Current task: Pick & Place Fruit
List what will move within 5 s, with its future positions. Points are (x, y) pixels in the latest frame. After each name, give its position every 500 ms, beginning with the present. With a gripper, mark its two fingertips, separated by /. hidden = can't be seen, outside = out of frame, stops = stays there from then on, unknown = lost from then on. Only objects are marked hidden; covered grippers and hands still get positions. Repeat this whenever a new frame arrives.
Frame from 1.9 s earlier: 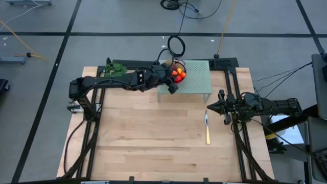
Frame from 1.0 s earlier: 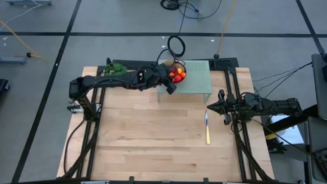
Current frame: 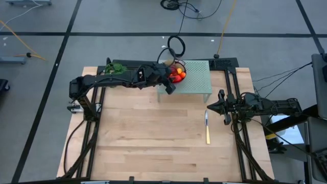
robot's left gripper: (172, 73)/(175, 77) (171, 71)/(176, 76) (172, 68)/(176, 73) (167, 79)/(170, 82) (167, 97)/(168, 98) (162, 109)/(162, 109) (142, 104)/(142, 105) (130, 101)/(130, 101) (125, 103)/(125, 104) (122, 103)/(122, 104) (122, 103)/(122, 104)
robot's right gripper: (207, 107)/(207, 107) (207, 107)/(207, 107) (207, 107)/(207, 107) (207, 109)/(207, 109) (207, 110)/(207, 110) (207, 109)/(207, 109) (200, 113)/(200, 113) (200, 119)/(200, 119) (199, 129)/(199, 129) (208, 136)/(208, 136) (209, 138)/(210, 138)

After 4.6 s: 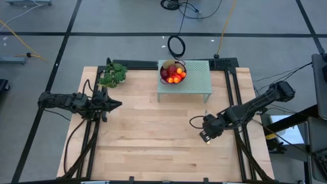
robot's right gripper: (209, 137)/(209, 137) (209, 137)/(210, 137) (208, 137)/(213, 136) (207, 137)/(212, 136) (202, 139)/(207, 138) (201, 139)/(209, 138) (198, 141)/(205, 140) (203, 138)/(212, 137) (203, 137)/(212, 135) (205, 134)/(214, 131) (205, 134)/(214, 131)

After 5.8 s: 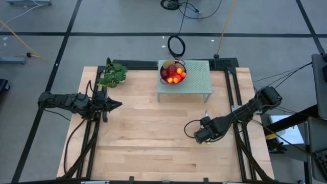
knife with cream handle: (207, 128) (207, 128) (207, 128) (206, 128) (203, 129) (202, 129) (200, 131) (196, 123) (191, 115) (196, 102) (202, 89)
robot's right gripper: (203, 135)/(212, 132) (203, 137)/(212, 135) (206, 138)/(212, 137) (207, 138)/(209, 137) (206, 139)/(208, 138) (206, 140)/(208, 140) (203, 141)/(204, 140) (192, 140)/(193, 140) (188, 130)/(189, 130) (197, 111)/(198, 111) (202, 99)/(203, 99)

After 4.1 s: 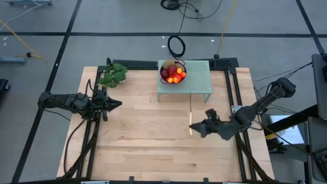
knife with cream handle: (191, 113) (197, 100) (203, 87) (209, 73) (215, 61) (206, 63) (203, 69) (200, 73) (199, 76) stops
robot's right gripper: (189, 127)/(190, 126) (198, 109)/(199, 108) (202, 97)/(203, 97) (204, 85)/(205, 85) (209, 73)/(211, 72) (207, 77)/(208, 76) (203, 81)/(205, 81) (200, 84)/(202, 84) (199, 86)/(201, 86) stops

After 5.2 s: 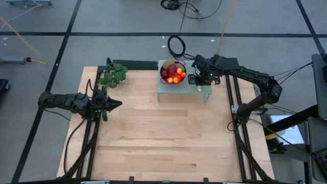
robot's right gripper: (197, 86)/(200, 86) (196, 85)/(201, 86) (198, 83)/(202, 83) (203, 79)/(203, 79) (203, 83)/(203, 83) (211, 86)/(211, 86) (207, 97)/(207, 96) (210, 97)/(210, 97) (209, 104)/(209, 104) (209, 106)/(209, 106) (209, 108)/(209, 108)

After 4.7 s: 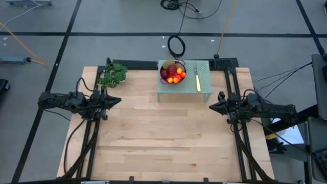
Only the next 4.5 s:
robot's left gripper: (121, 99)/(121, 100) (126, 103)/(126, 104) (128, 107)/(128, 108) stops

